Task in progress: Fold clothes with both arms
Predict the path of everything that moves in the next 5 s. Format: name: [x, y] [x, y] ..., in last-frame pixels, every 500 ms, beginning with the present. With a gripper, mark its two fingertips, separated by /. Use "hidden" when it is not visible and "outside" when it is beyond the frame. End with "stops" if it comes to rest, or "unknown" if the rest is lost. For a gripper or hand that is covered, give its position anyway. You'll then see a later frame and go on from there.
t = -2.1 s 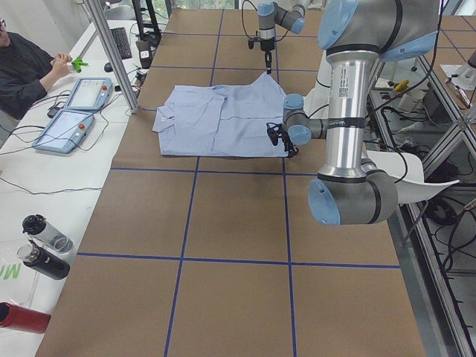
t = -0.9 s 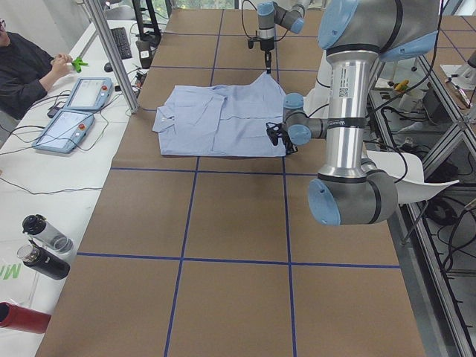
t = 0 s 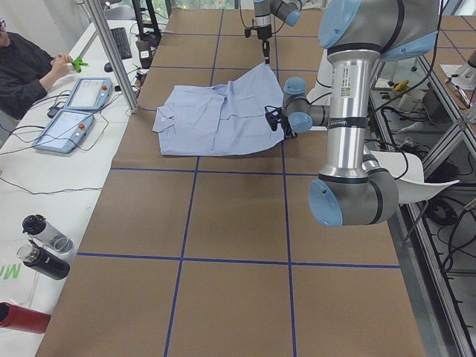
light blue shirt: [225, 118] [224, 118] [223, 118] [222, 118] [222, 118] [223, 117] [225, 115] [227, 113] [232, 110] [238, 107] [244, 105]
robot's left gripper: [286, 139]/[286, 139] [284, 137]/[284, 137] [277, 140]/[277, 140] [276, 140]/[276, 140] [276, 140]/[276, 140] [276, 138]/[276, 137] [280, 131]/[279, 131] [283, 127]/[283, 126] [289, 122]/[289, 122] [299, 116]/[299, 115] [303, 114]/[303, 114]
robot's right gripper: [268, 65]/[268, 65] [270, 62]/[270, 62] [269, 63]/[269, 63] [266, 63]/[266, 63] [265, 63]/[265, 63] [264, 62]/[265, 62] [266, 56]/[266, 56] [270, 51]/[270, 51] [278, 47]/[278, 47] [286, 44]/[286, 43] [291, 40]/[291, 40]

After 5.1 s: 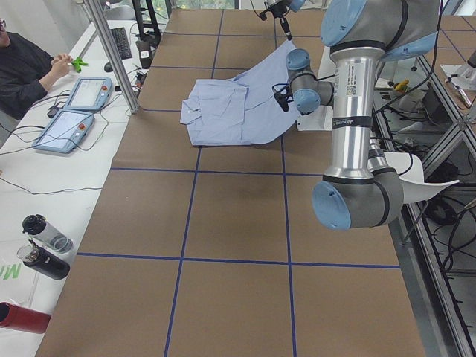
light blue shirt: [245, 105] [242, 107] [238, 109] [233, 110] [227, 111] [224, 111] [221, 110] stops
robot's left gripper: [303, 114]/[303, 114] [301, 115]/[301, 115] [291, 115]/[291, 115] [267, 114]/[267, 114] [244, 117]/[243, 117] [228, 118]/[228, 118] [218, 117]/[218, 117] [207, 121]/[207, 121] [201, 127]/[201, 126] [196, 130]/[196, 129] [195, 134]/[194, 134]
robot's right gripper: [291, 41]/[291, 41] [283, 45]/[283, 45] [271, 47]/[271, 47] [253, 49]/[253, 49] [236, 52]/[236, 52] [225, 55]/[225, 55] [217, 55]/[217, 55] [211, 56]/[211, 56] [207, 59]/[207, 59] [205, 63]/[206, 63] [204, 65]/[204, 65]

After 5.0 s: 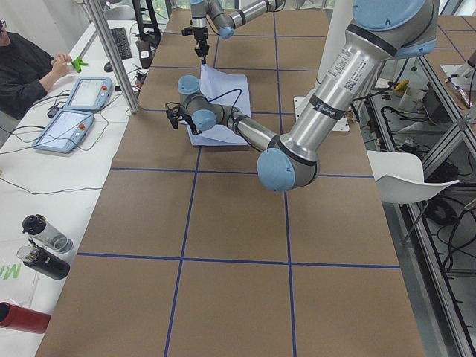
light blue shirt: [219, 108] [219, 108] [219, 109] [219, 111] [219, 113] [219, 113] [219, 113] [219, 113] [219, 113] [220, 111] [232, 105]
robot's left gripper: [195, 134]/[195, 134] [194, 134]/[194, 134] [194, 133]/[193, 132] [199, 130]/[193, 115] [203, 123]/[197, 107] stops
robot's right gripper: [204, 65]/[204, 65] [203, 66]/[203, 66] [201, 66]/[203, 65] [201, 62]/[208, 60] [221, 68]/[227, 65] [236, 77]/[239, 73] [241, 79]/[244, 74] [243, 80]/[246, 75] [244, 81]/[246, 78] [248, 77]/[248, 77] [264, 70]/[264, 70]

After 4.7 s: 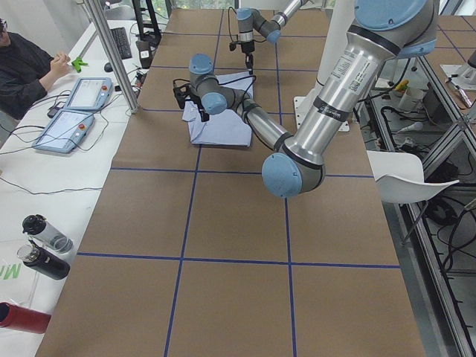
light blue shirt: [220, 111] [240, 101] [259, 91] [260, 92] stops
robot's left gripper: [203, 121]/[197, 105] [204, 120]/[197, 103] [204, 120]/[197, 104] [206, 121]/[200, 105] [237, 117]/[230, 102] [263, 123]/[255, 111] [266, 131]/[258, 120] [266, 133]/[259, 124] [267, 133]/[262, 126] [265, 129]/[265, 129] [262, 125]/[262, 125]
robot's right gripper: [252, 75]/[252, 75] [275, 66]/[275, 66] [300, 62]/[300, 62] [297, 63]/[298, 60] [258, 51]/[262, 50] [239, 39]/[243, 40] stops

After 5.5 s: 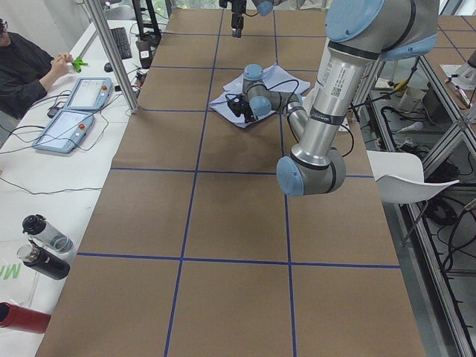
light blue shirt: [257, 94] [249, 97] [241, 100] [235, 101] [229, 101] [224, 103] stops
robot's left gripper: [246, 123]/[246, 123] [221, 121]/[221, 121] [199, 113]/[198, 113] [184, 103]/[184, 103] [176, 104]/[176, 104] [174, 109]/[172, 103] [187, 120]/[181, 104] [203, 122]/[198, 106] [213, 130]/[209, 114] stops
robot's right gripper: [235, 38]/[239, 39] [234, 37]/[238, 38] [234, 37]/[238, 38] [233, 36]/[237, 37] [232, 35]/[237, 36] [232, 36]/[236, 37] [232, 48]/[234, 47] [235, 68]/[235, 62] [241, 87]/[239, 76] [246, 94]/[242, 82] [246, 96]/[243, 84]

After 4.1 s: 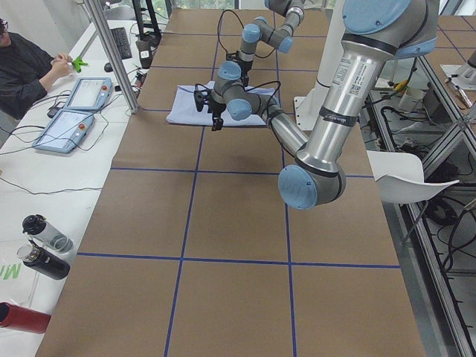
robot's left gripper: [213, 130]/[210, 114] [214, 131]/[210, 114] [214, 130]/[210, 114] [214, 129]/[210, 113] [214, 129]/[210, 113] [215, 129]/[211, 112] [215, 128]/[212, 111] [215, 127]/[212, 111] [234, 124]/[231, 108] [265, 121]/[258, 107] [275, 123]/[268, 111]
robot's right gripper: [242, 90]/[239, 79] [246, 94]/[243, 83] [246, 96]/[243, 85] [246, 95]/[242, 83] [244, 91]/[241, 80] [243, 85]/[239, 74] [243, 79]/[240, 68] [238, 77]/[235, 66] [244, 72]/[241, 63] [249, 66]/[247, 58] [252, 64]/[250, 57]

